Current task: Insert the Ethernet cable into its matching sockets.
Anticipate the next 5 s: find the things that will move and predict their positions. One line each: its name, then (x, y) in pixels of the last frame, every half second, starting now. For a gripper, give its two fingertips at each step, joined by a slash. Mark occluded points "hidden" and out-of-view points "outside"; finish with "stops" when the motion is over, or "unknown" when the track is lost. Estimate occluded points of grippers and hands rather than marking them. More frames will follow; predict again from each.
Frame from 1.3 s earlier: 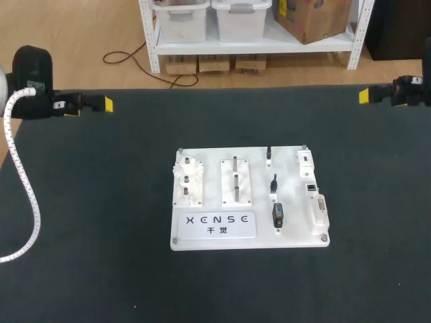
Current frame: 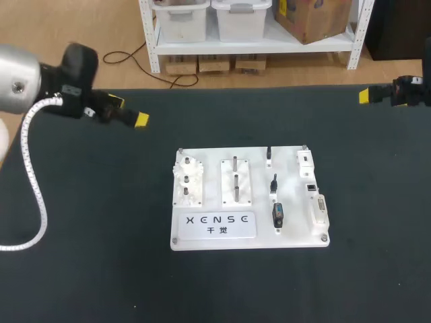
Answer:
robot's left gripper: (121, 105)/(144, 120) (153, 130)/(158, 159) (188, 141)/(183, 175) (199, 154)/(197, 188) (202, 154)/(200, 188) stops
robot's right gripper: (362, 100)/(392, 102) (362, 100)/(392, 102) (362, 100)/(392, 102) (362, 100)/(392, 102) (362, 100)/(392, 102) (341, 96)/(371, 99) (291, 99)/(327, 102) (261, 142)/(303, 141) (259, 172)/(301, 168) (256, 185)/(297, 179) (258, 189)/(289, 184)

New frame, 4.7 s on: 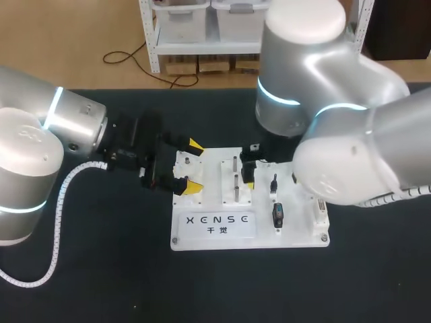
black Ethernet cable plug: (273, 184) (273, 184) (273, 184) (279, 176) (288, 170) (306, 171) (318, 172) (318, 173) (316, 175) stops
robot's right gripper: (254, 187)/(295, 180) (262, 189)/(282, 186) (267, 188)/(280, 187) (271, 184)/(277, 184) (285, 175)/(291, 174) (303, 177)/(309, 176) (315, 177)/(321, 177) (313, 179)/(319, 178) stops

